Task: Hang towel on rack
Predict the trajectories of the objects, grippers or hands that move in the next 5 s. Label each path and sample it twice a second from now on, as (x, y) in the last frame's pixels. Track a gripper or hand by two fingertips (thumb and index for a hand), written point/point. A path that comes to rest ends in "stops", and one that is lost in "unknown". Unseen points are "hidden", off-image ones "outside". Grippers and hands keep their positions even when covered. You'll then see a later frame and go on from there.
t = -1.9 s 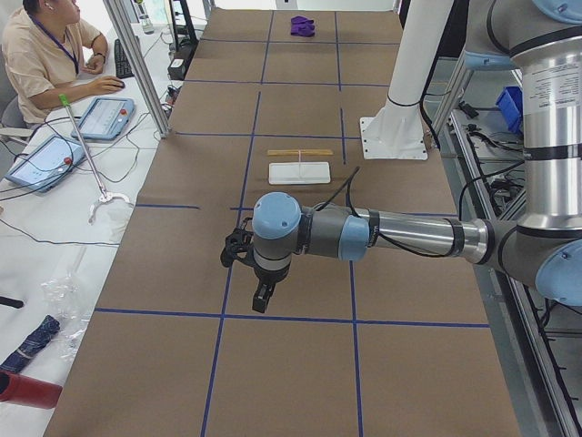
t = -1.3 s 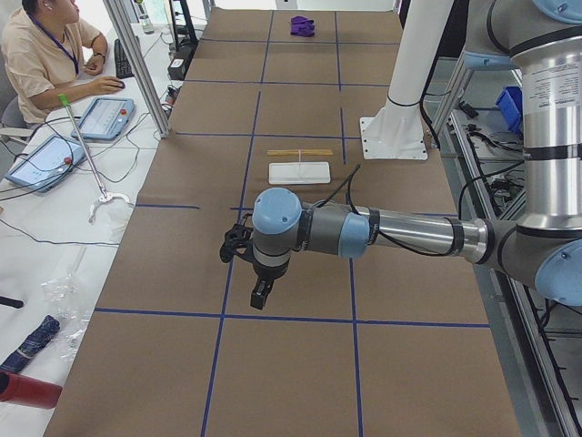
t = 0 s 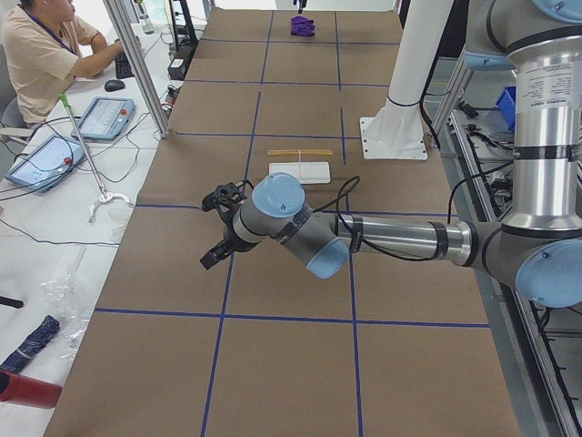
purple towel: (303, 26) (303, 26) (303, 26) (303, 26) (303, 26) (299, 27) (280, 23) (269, 31) (274, 56) (279, 80) (276, 84)
hand on the left: (114, 47)/(119, 45) (114, 47)/(119, 45) (108, 52)/(111, 51) (98, 61)/(97, 63) (87, 69)/(83, 75) (86, 67)/(81, 71) stops
hand on the right: (118, 42)/(125, 44) (118, 42)/(125, 44) (117, 49)/(124, 51) (115, 61)/(123, 64) (113, 73)/(122, 76) (114, 77)/(123, 81) (114, 77)/(124, 82) (115, 74)/(124, 79) (117, 67)/(126, 71) (119, 60)/(128, 63) (117, 66)/(126, 69)
robot's left gripper: (209, 263)/(236, 244) (207, 259)/(235, 241) (207, 259)/(235, 240) (207, 259)/(235, 240) (206, 258)/(235, 240) (206, 257)/(234, 239) (206, 249)/(233, 230) (212, 231)/(235, 211) (228, 189)/(237, 163) (244, 136)/(240, 115) (267, 112)/(258, 94)
robot's right gripper: (300, 13)/(295, 5) (307, 19)/(302, 11) (310, 23)/(305, 16) (310, 24)/(306, 18) (308, 21)/(308, 21) (301, 17)/(301, 17) (283, 2)/(282, 2) (265, 12)/(265, 12) (265, 44)/(265, 44) (274, 62)/(274, 62) (280, 66)/(280, 66)

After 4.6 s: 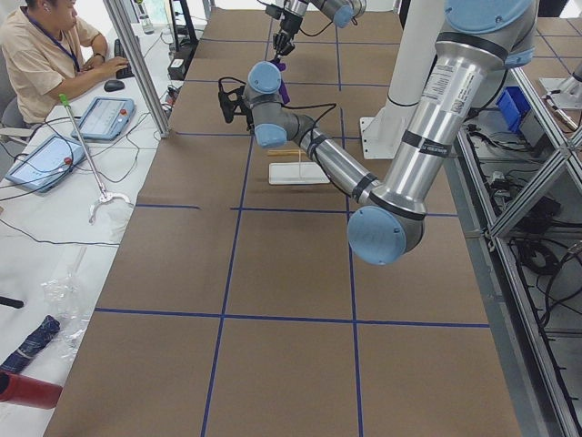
purple towel: (280, 84) (276, 84) (271, 84) (272, 84) (275, 85) (277, 85) (279, 85) (280, 85) (278, 103) (275, 124) (275, 139)
hand on the left: (86, 66)/(82, 71) (86, 65)/(81, 69) (85, 64)/(80, 67) (89, 63)/(88, 67) (96, 62)/(100, 67) (97, 61)/(101, 67) stops
hand on the right: (119, 59)/(128, 62) (116, 67)/(126, 71) (114, 75)/(123, 79) (107, 72)/(116, 76) (100, 64)/(106, 68) stops
robot's left gripper: (248, 131)/(242, 110) (269, 111)/(260, 93) (277, 105)/(268, 88) (280, 99)/(270, 83) (279, 102)/(269, 86) (279, 101)/(269, 85) (279, 100)/(269, 84) (276, 96)/(272, 90) (273, 94)/(273, 93) (270, 96)/(270, 96) (268, 112)/(268, 111)
robot's right gripper: (275, 63)/(275, 63) (281, 67)/(280, 67) (282, 67)/(281, 67) (283, 68)/(283, 68) (287, 65)/(287, 65) (291, 62)/(290, 62) (291, 62)/(290, 62) (291, 62)/(291, 62) (293, 65)/(291, 64) (304, 71)/(292, 67) (294, 65)/(284, 56)

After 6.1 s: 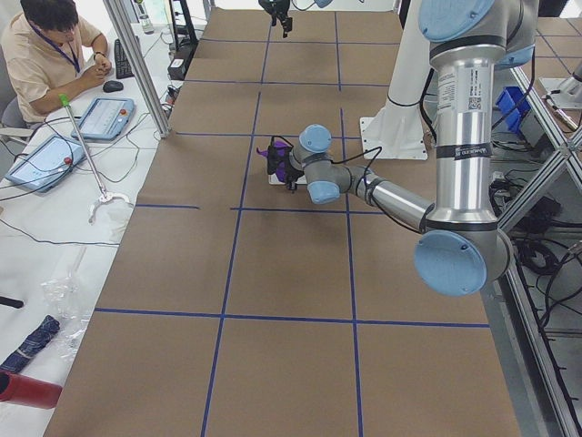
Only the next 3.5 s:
robot's left gripper: (285, 181)/(285, 180) (282, 200)/(287, 183) (261, 242)/(272, 220) (254, 288)/(265, 261) (261, 307)/(271, 276) (270, 313)/(277, 281) (268, 309)/(276, 277) (268, 308)/(275, 276)
robot's right gripper: (285, 37)/(275, 26) (286, 32)/(278, 21) (287, 15)/(282, 4) (294, 5)/outside stops

